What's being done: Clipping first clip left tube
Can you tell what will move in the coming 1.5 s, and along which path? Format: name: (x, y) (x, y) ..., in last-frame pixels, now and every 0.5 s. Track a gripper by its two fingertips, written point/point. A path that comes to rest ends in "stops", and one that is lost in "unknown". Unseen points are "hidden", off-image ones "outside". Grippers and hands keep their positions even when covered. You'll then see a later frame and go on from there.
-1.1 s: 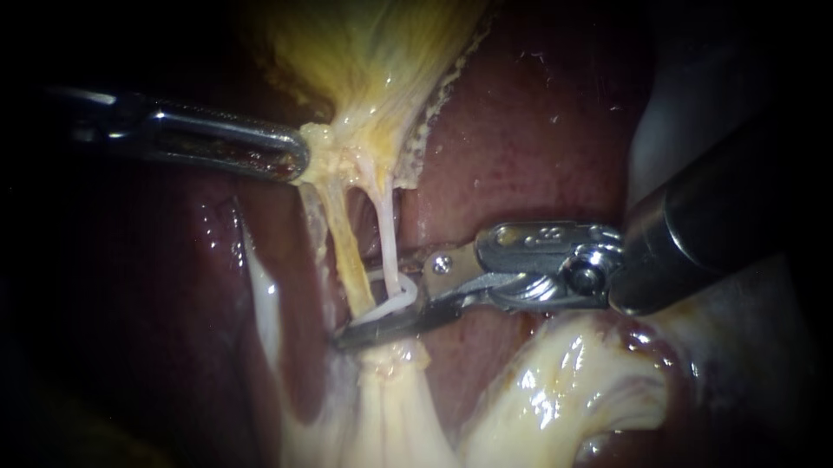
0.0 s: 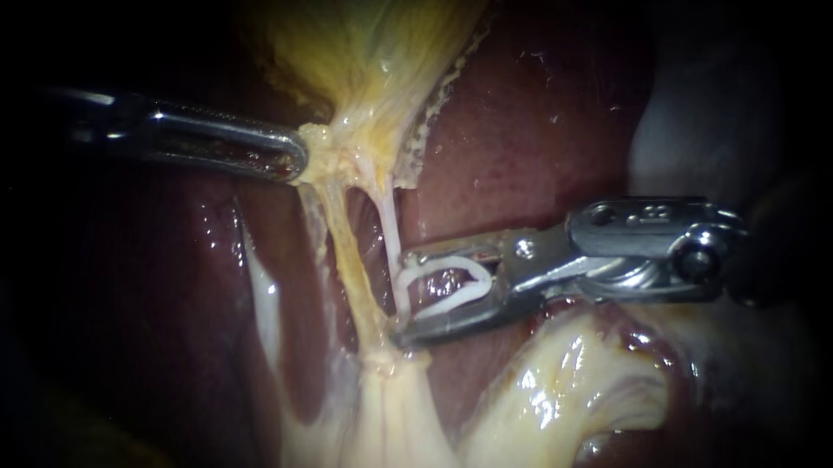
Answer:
white surgical clip: (445, 285) (422, 291) (391, 297) (345, 322)
right gripper: (405, 257)/(394, 339) (383, 267)/(371, 342) (352, 276)/(339, 346) (310, 302)/(299, 371)

